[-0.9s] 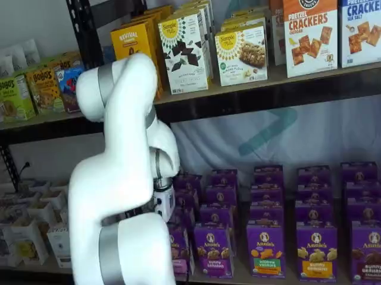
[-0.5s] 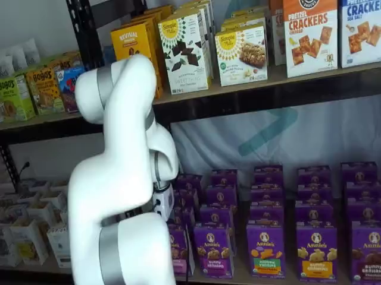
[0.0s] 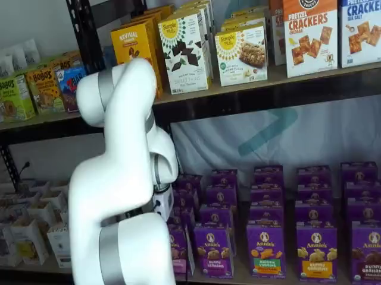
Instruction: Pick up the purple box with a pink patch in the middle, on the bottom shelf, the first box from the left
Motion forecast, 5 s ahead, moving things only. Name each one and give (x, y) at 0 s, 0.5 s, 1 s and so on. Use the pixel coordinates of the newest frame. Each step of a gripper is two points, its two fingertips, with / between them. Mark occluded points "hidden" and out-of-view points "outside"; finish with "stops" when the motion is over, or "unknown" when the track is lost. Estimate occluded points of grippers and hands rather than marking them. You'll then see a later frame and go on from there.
gripper: (165, 235)/(172, 216) (168, 236)/(175, 217) (170, 238)/(176, 219) (172, 241)/(178, 224) (172, 246)/(178, 228) (172, 248)/(178, 230) (173, 247)/(177, 234) (174, 247)/(178, 234) (174, 247)/(178, 236) (175, 247)/(178, 237) (175, 246)/(177, 239)

